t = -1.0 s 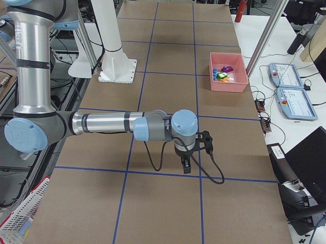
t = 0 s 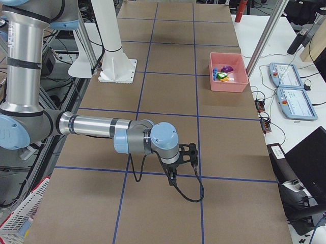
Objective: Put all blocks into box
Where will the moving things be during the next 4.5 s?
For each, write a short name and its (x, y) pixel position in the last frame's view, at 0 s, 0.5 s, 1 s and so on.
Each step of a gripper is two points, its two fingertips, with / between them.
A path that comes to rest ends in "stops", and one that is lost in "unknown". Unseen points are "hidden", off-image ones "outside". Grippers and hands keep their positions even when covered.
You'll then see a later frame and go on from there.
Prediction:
robot's right gripper: (174, 161)/(175, 180) (177, 157)/(176, 176) (176, 156)/(176, 175) (175, 156)/(175, 174) (174, 150)/(173, 168) stops

